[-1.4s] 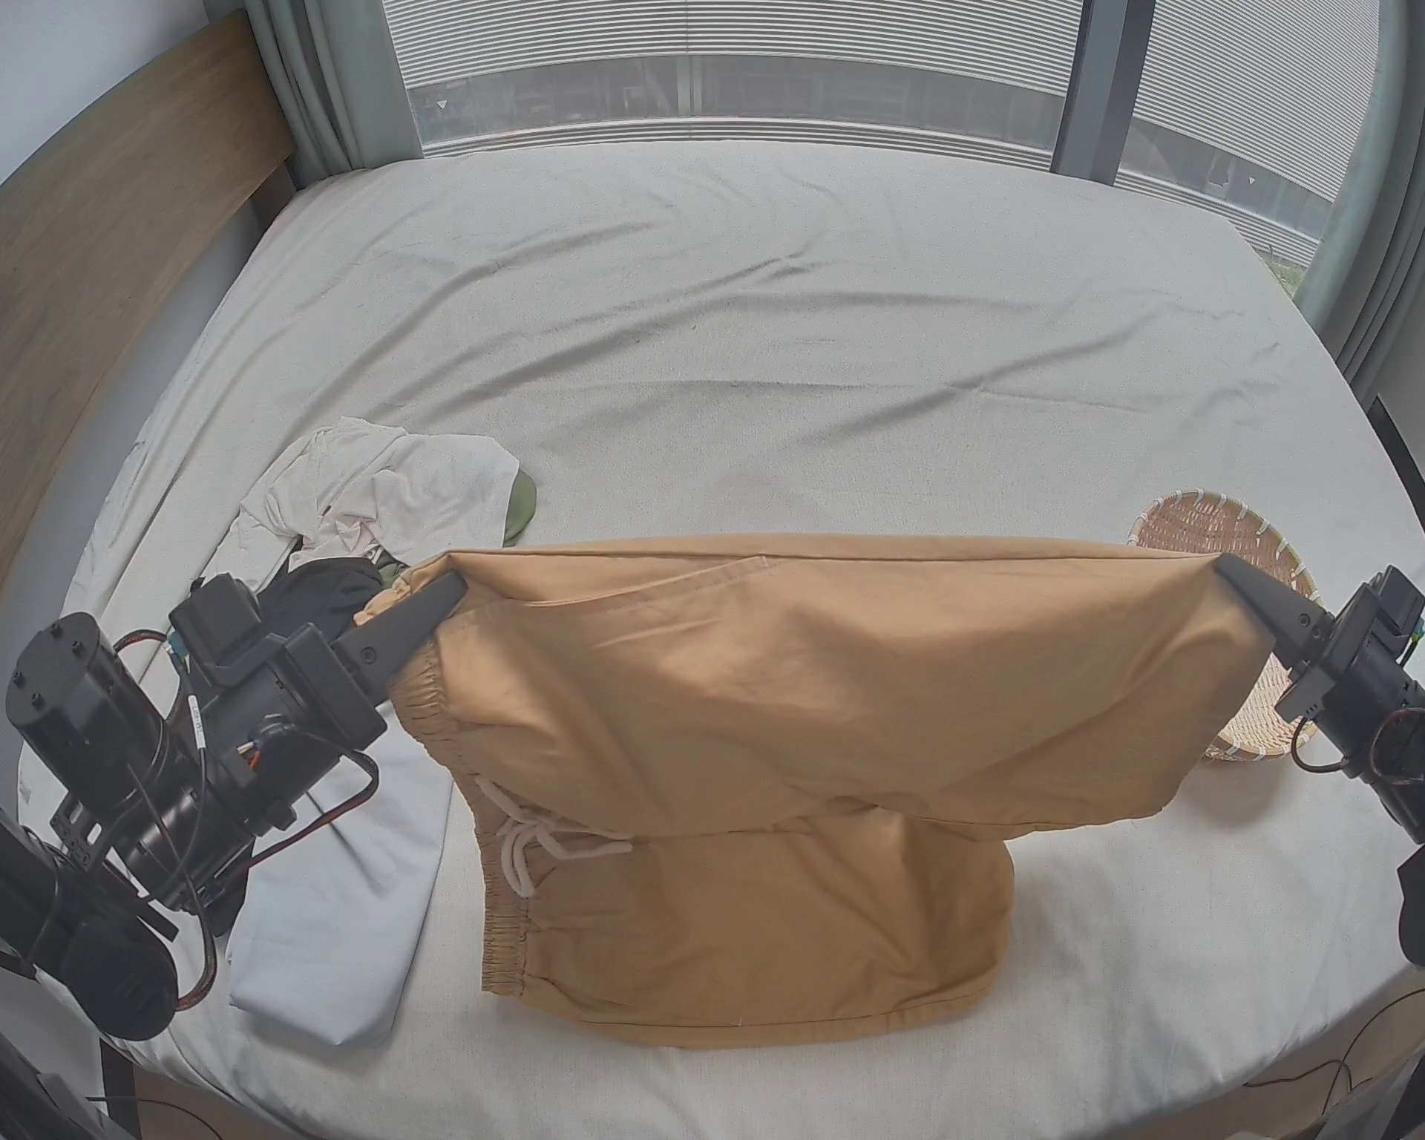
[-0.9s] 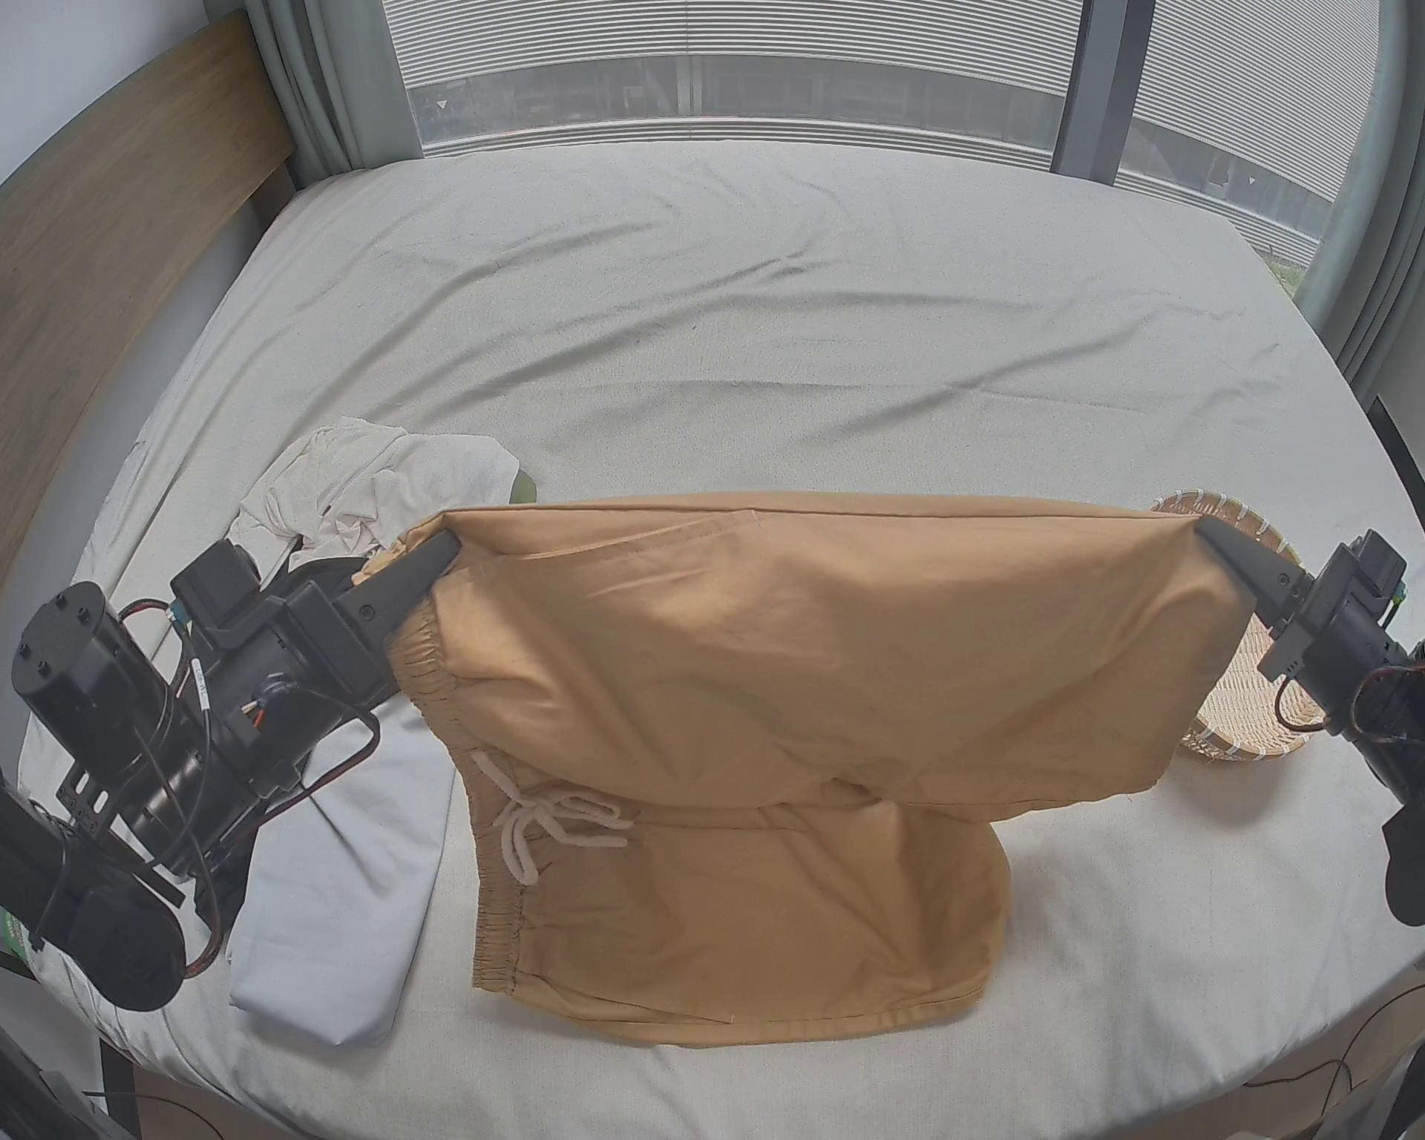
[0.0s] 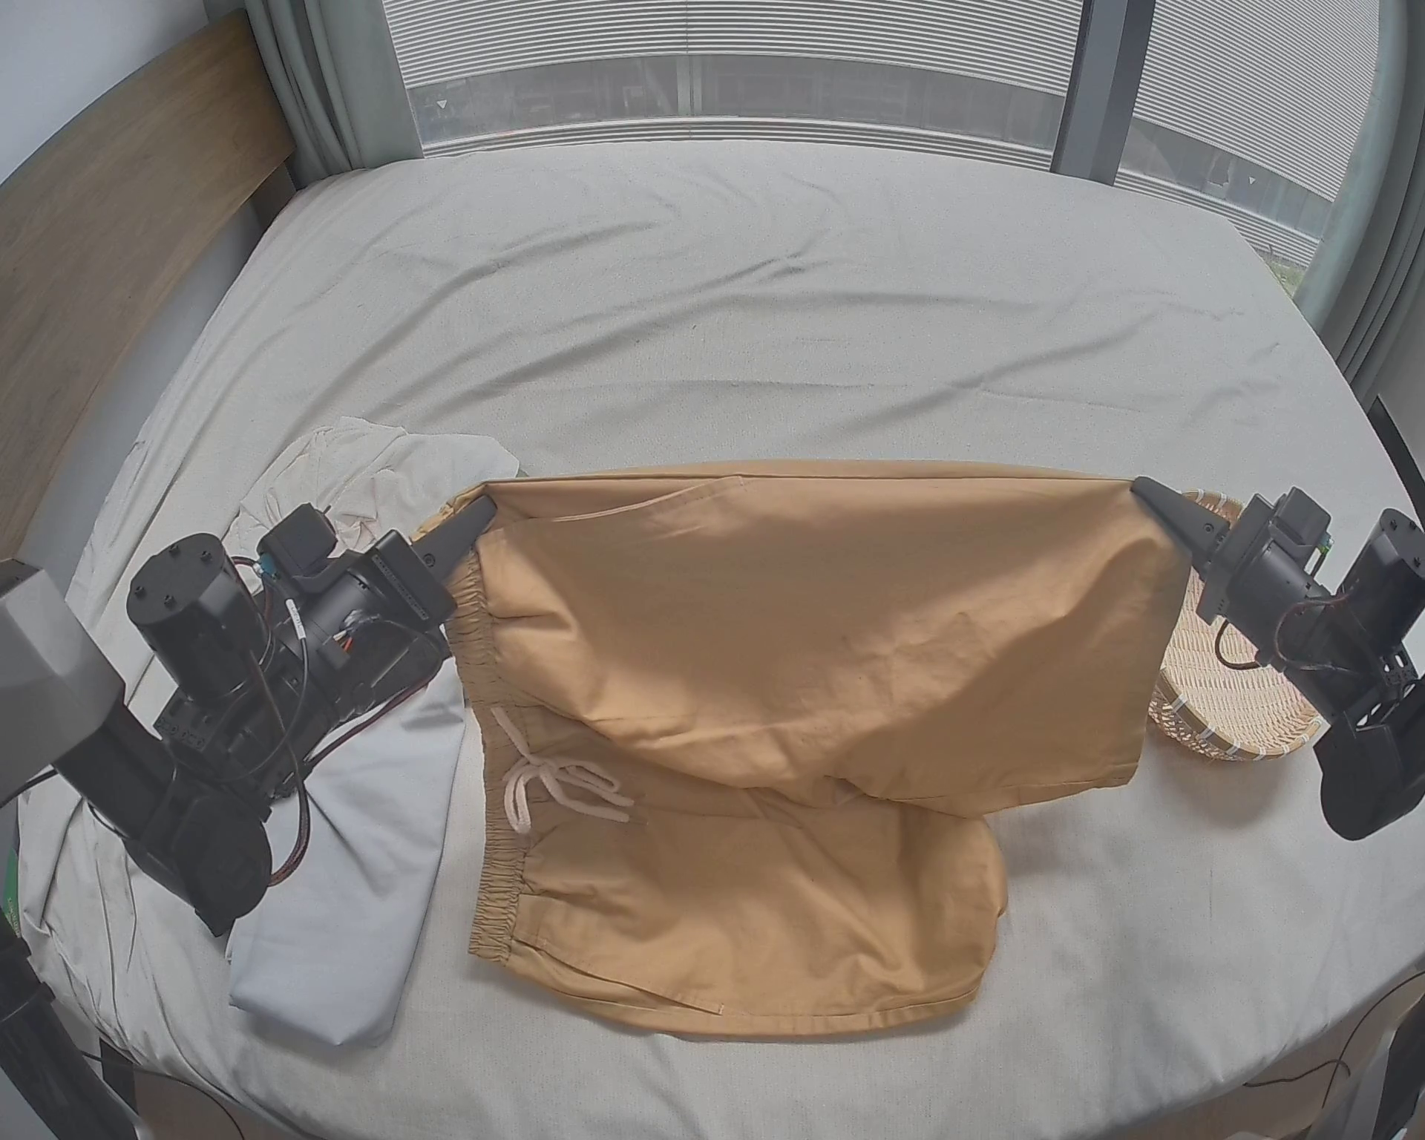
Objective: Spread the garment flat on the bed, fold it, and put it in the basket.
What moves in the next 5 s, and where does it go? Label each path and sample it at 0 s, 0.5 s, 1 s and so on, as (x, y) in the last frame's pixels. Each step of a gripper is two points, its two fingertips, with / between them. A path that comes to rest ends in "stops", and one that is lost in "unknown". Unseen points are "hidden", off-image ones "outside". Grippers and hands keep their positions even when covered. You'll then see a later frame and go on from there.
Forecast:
tan drawstring shorts: (777, 726) (766, 738) (755, 750) (749, 758) stops
robot's left gripper: (481, 503)/(484, 501) (494, 498)/(497, 495) (500, 505)/(529, 485) (483, 539)/(545, 494) (436, 636)/(500, 593) (455, 685)/(524, 650) (486, 697)/(560, 667) (489, 703)/(562, 673) (492, 706)/(567, 677) stops
robot's right gripper: (1141, 474)/(1141, 477) (1108, 458)/(1108, 460) (1085, 450)/(1086, 453) (1072, 451)/(1082, 509) (1050, 653)/(1078, 693) (1011, 795)/(1056, 809) (963, 848)/(1011, 854) (975, 887)/(978, 887) (943, 915)/(945, 914) (869, 877)/(890, 872) (882, 846)/(946, 840)

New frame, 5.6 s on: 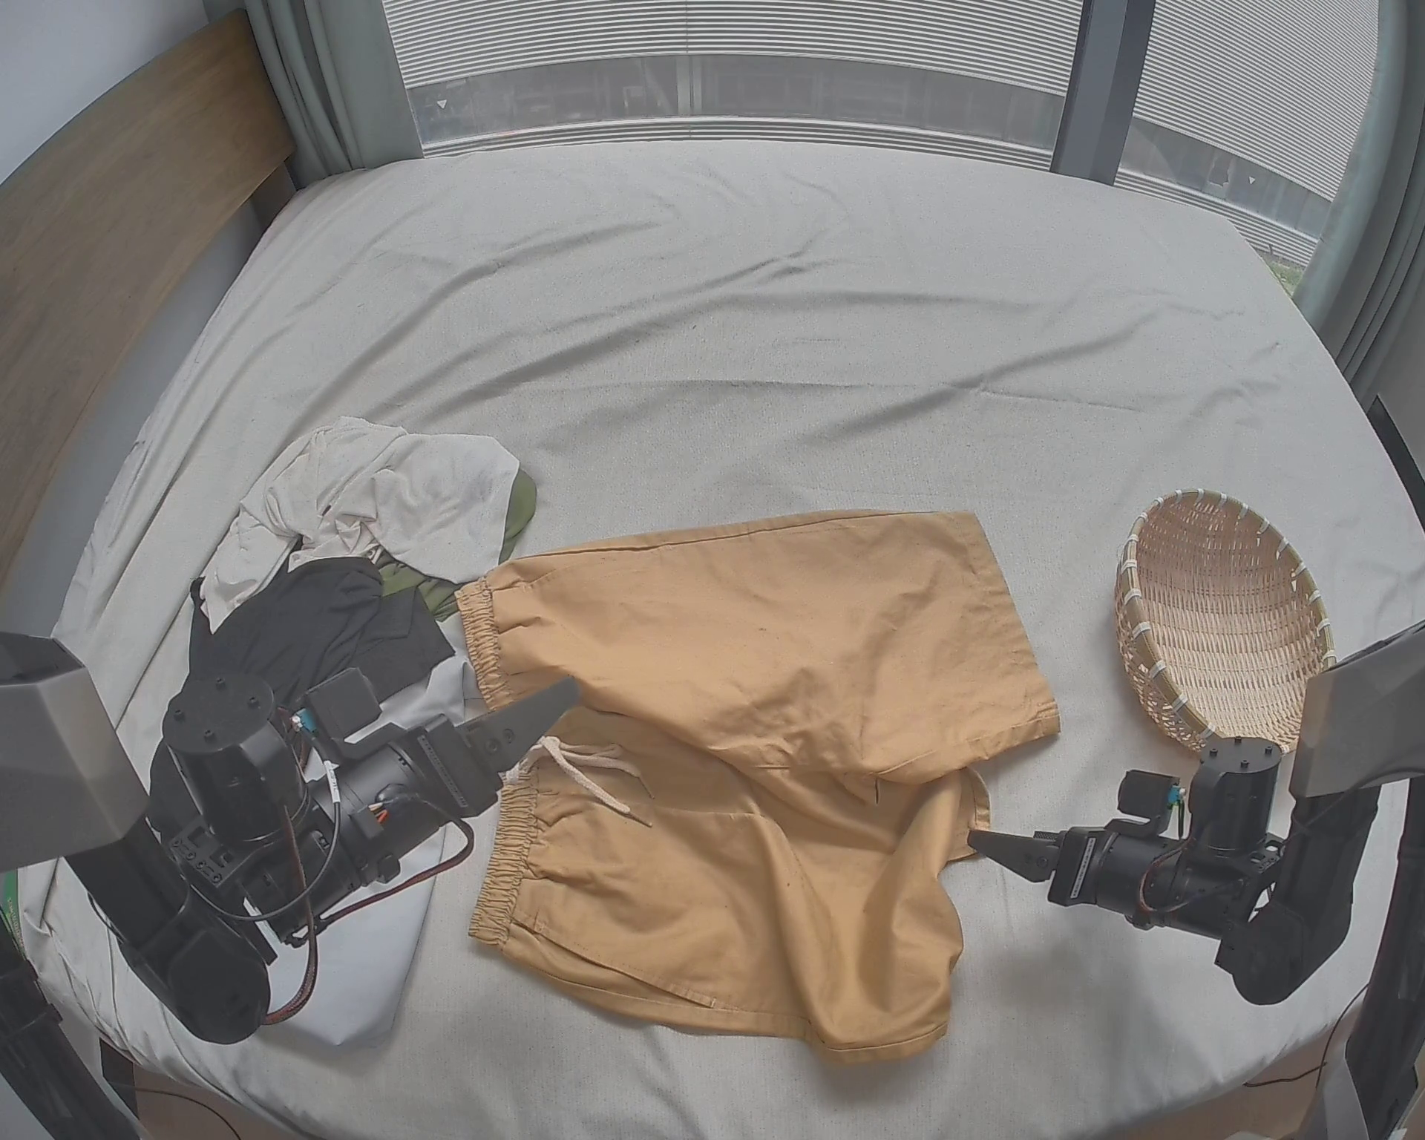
robot's left gripper: (497, 714)/(572, 686) (496, 712)/(571, 684) (495, 711)/(570, 682) (495, 711)/(570, 682) (495, 715)/(570, 686) (497, 720)/(572, 692) (497, 722)/(572, 694) (496, 722)/(571, 694) (494, 728)/(569, 700) (492, 738)/(567, 711) (494, 746)/(570, 719)
robot's right gripper: (974, 830)/(1038, 830) (958, 824)/(1023, 824) (973, 830)/(977, 830) (1034, 827)/(1038, 827) (1075, 754)/(1079, 755) (1076, 727)/(1080, 728) (1036, 794)/(1095, 806) (989, 869)/(1028, 870) (1019, 878)/(1023, 878) (946, 823)/(949, 823) (890, 824)/(897, 823)

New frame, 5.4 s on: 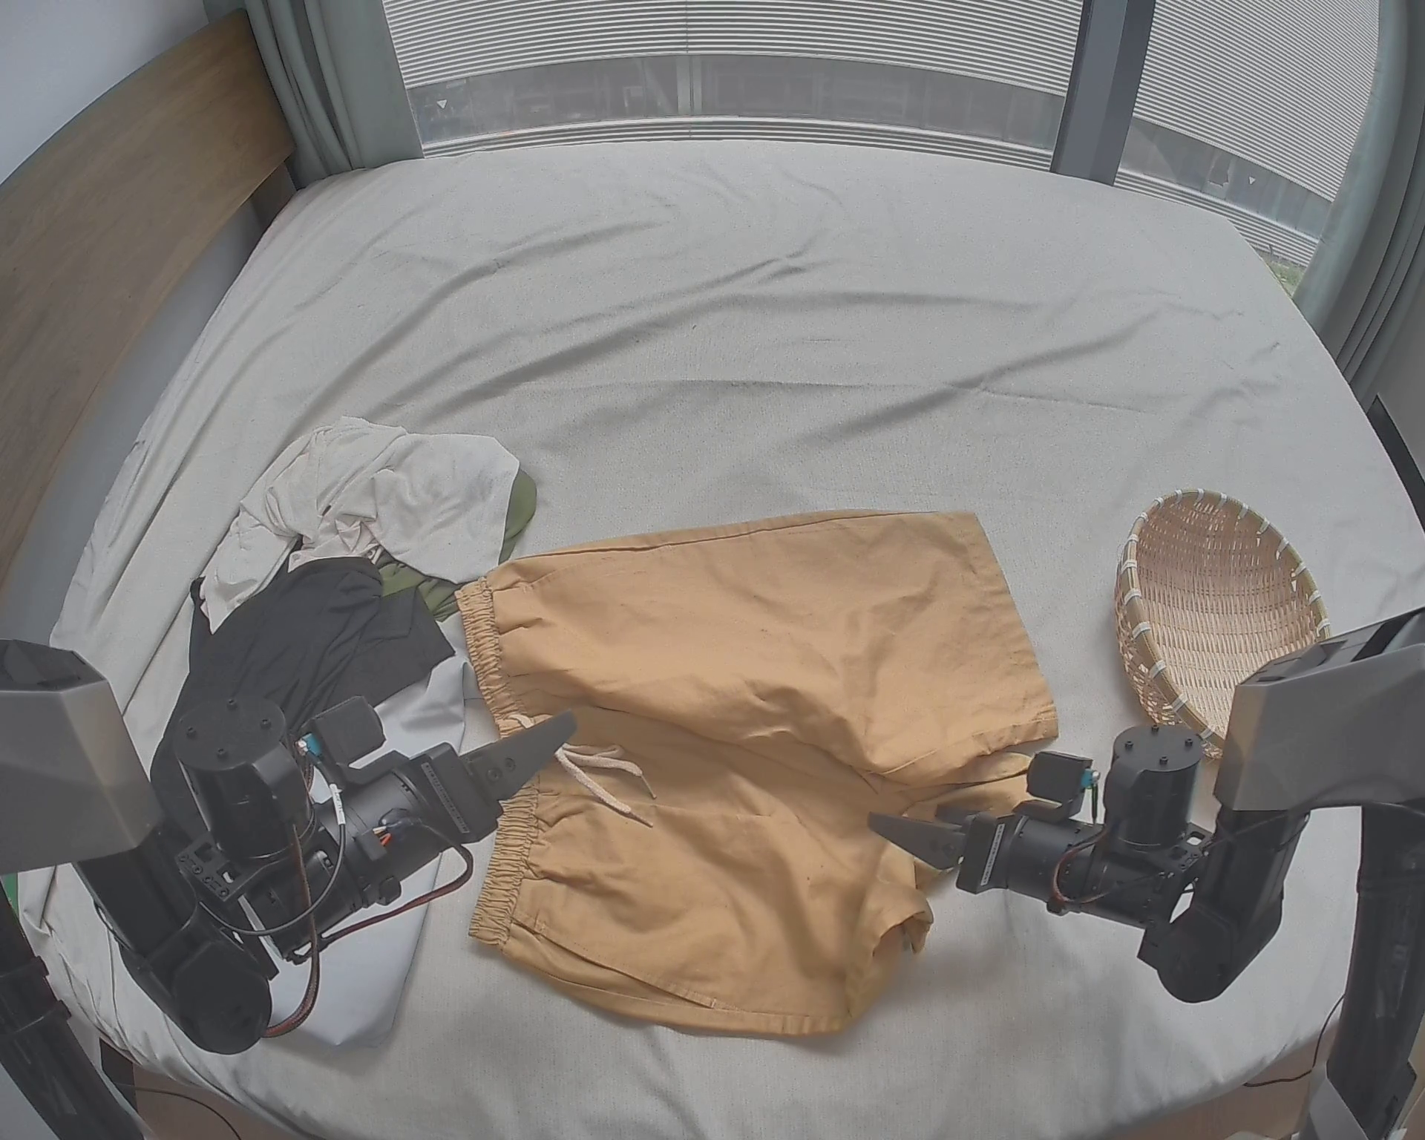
robot's right gripper: (879, 809)/(946, 802) (953, 855)/(1022, 857) (942, 911)/(1014, 913) (881, 943)/(956, 932) (813, 906)/(881, 896) (796, 879)/(864, 877) (879, 883)/(945, 895) (871, 953)/(948, 935) (862, 933)/(920, 919) (922, 932)/(925, 931) (1008, 873)/(1011, 873)

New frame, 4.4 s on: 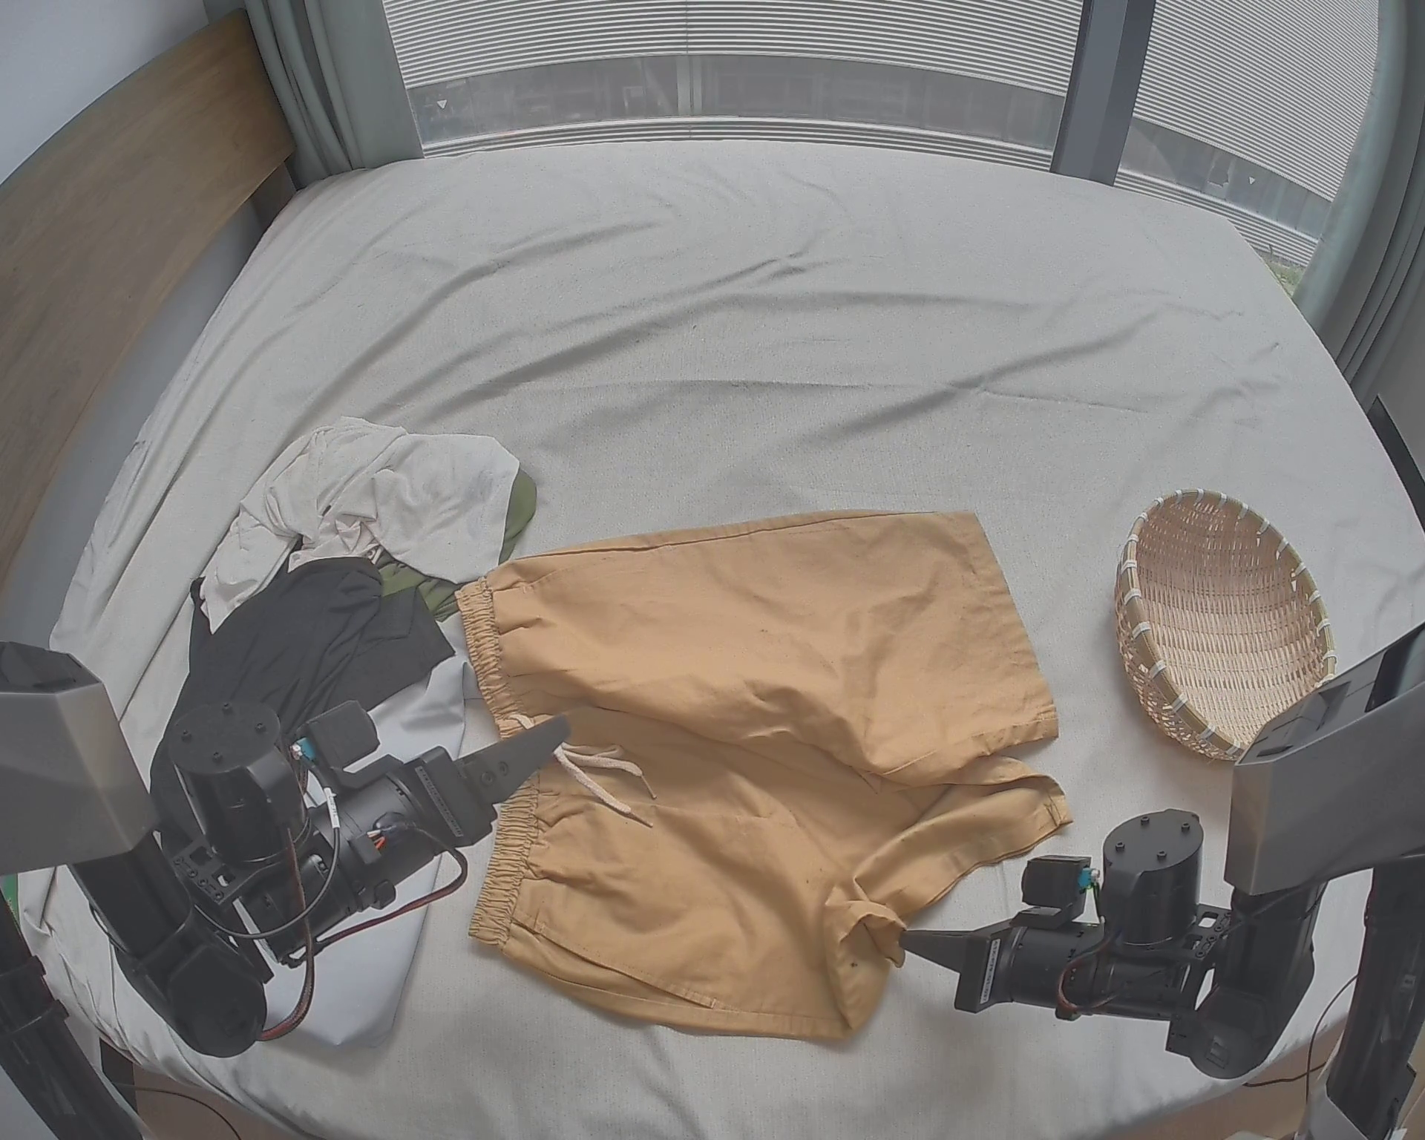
tan drawstring shorts: (750, 757) (753, 759) (759, 761) (766, 762) (773, 764) (773, 764) (773, 764) (773, 764) (778, 764) stops
robot's left gripper: (488, 751)/(564, 723) (489, 750)/(563, 722) (488, 752)/(563, 723) (488, 752)/(563, 724) (487, 760)/(561, 732) (487, 758)/(562, 730) (487, 756)/(563, 728) (486, 756)/(561, 728) (486, 757)/(560, 729) (470, 761)/(545, 731) (462, 832)/(538, 806)
robot's right gripper: (909, 933)/(911, 932) (984, 898)/(987, 897) (1076, 808)/(1079, 808) (1098, 870)/(1101, 869) (1076, 946)/(1079, 945) (1065, 875)/(1142, 870) (1055, 793)/(1123, 804) (1050, 807)/(1071, 811) (1089, 755)/(1093, 756) (1107, 678)/(1110, 679) (1067, 674)/(1115, 685)

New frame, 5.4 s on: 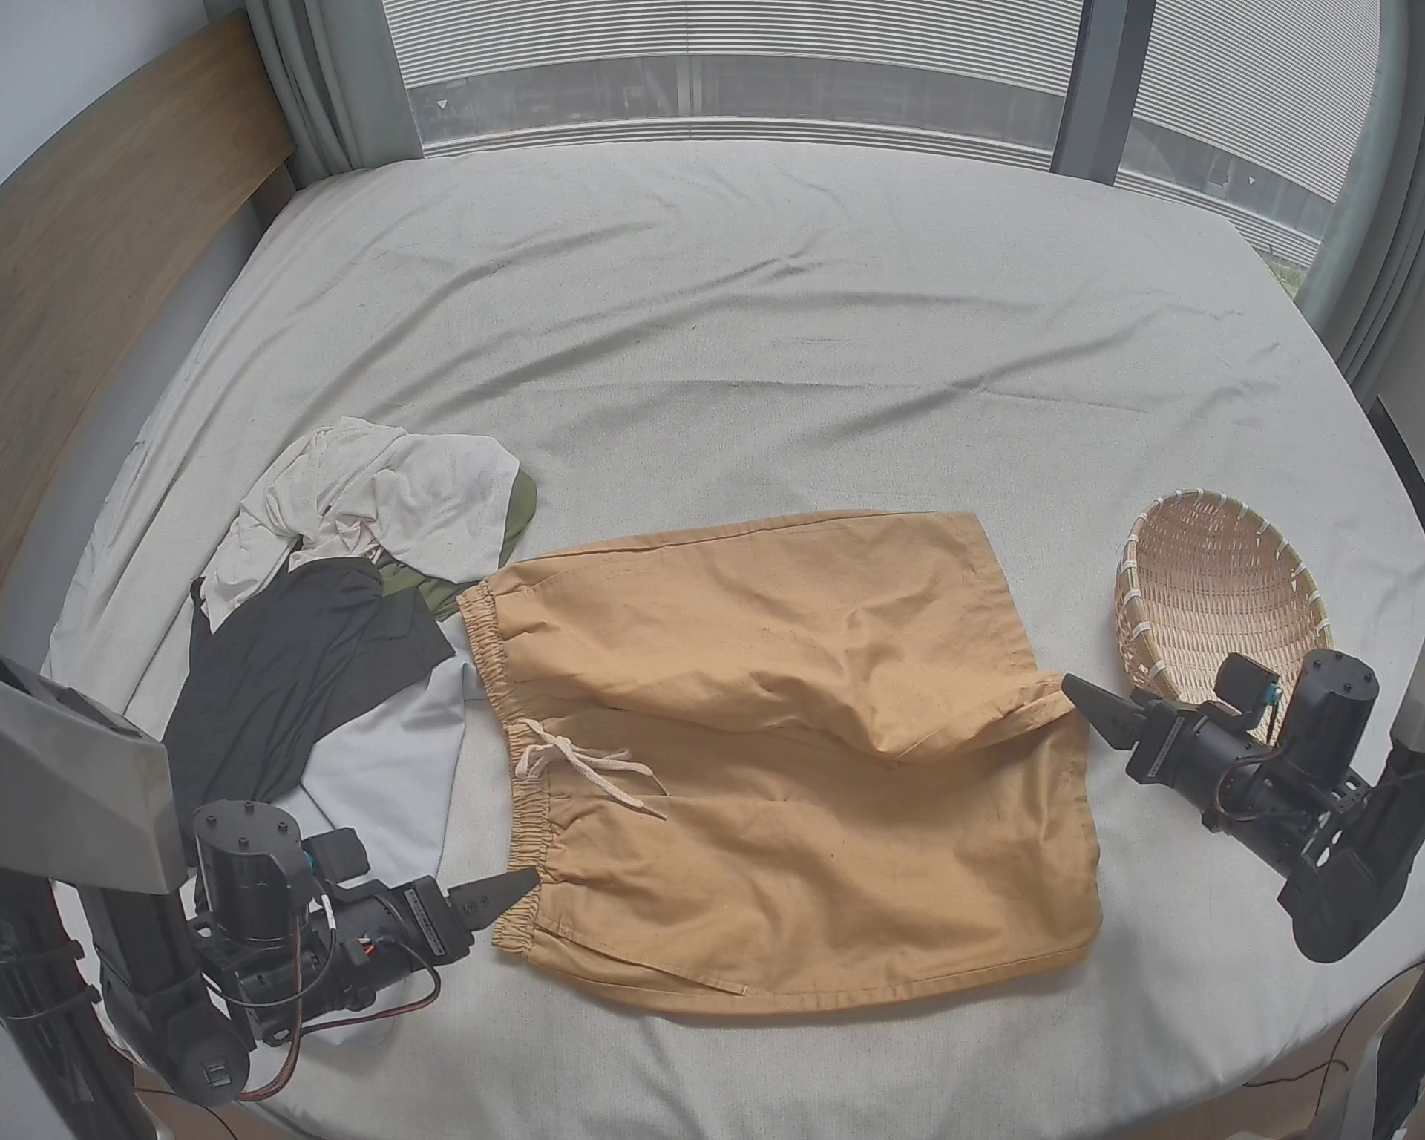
robot's left gripper: (456, 905)/(534, 882) (477, 944)/(557, 922) (521, 925)/(544, 918) (502, 921)/(508, 919) (492, 910)/(498, 908) (489, 897)/(495, 895) (491, 891)/(497, 889) (492, 887)/(498, 885) (482, 913)/(488, 912) stops
robot's right gripper: (1074, 677)/(1141, 688) (1094, 672)/(1159, 682) (1098, 696)/(1163, 705) (1075, 823)/(1145, 825) (1050, 944)/(1127, 941) (1038, 952)/(1116, 950) (1055, 958)/(1080, 957) (1067, 977)/(1071, 977) (1070, 981)/(1074, 980) (1011, 1014)/(1093, 1001) (1052, 1002)/(1056, 1002)

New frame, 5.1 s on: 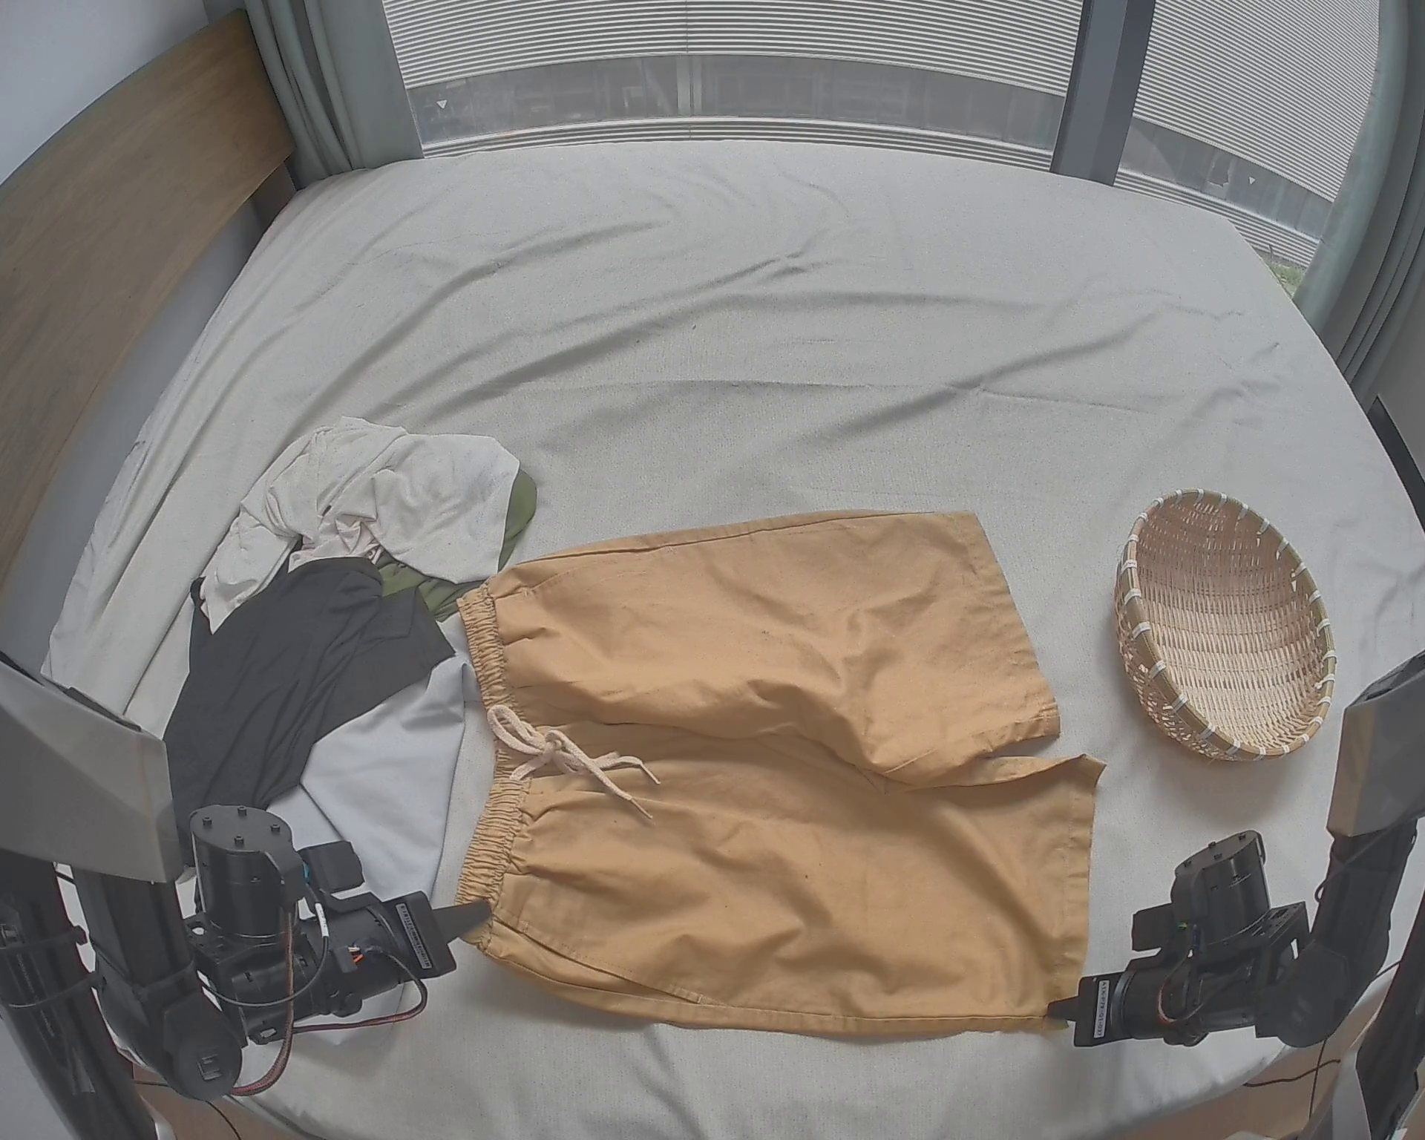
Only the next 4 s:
tan drawstring shorts: (781, 775) (778, 795) (774, 808) (772, 778) (771, 716) (770, 677) (773, 663) (779, 648) (770, 648)
robot's left gripper: (479, 910)/(486, 909) (462, 980)/(468, 979) (454, 996)/(461, 996) (433, 830)/(438, 830) (430, 789)/(436, 787) (424, 717)/(429, 713) (424, 686)/(428, 682) (427, 669)/(432, 665) (433, 673)/(438, 669)
robot's right gripper: (1052, 1003)/(1056, 1003) (1071, 1007)/(1075, 1006) (1059, 1033)/(1063, 1032) (1097, 887)/(1101, 887) (1143, 706)/(1146, 707) (1127, 616)/(1130, 618) (1102, 549)/(1105, 551) (1063, 487)/(1066, 489) (1021, 466)/(1024, 468)

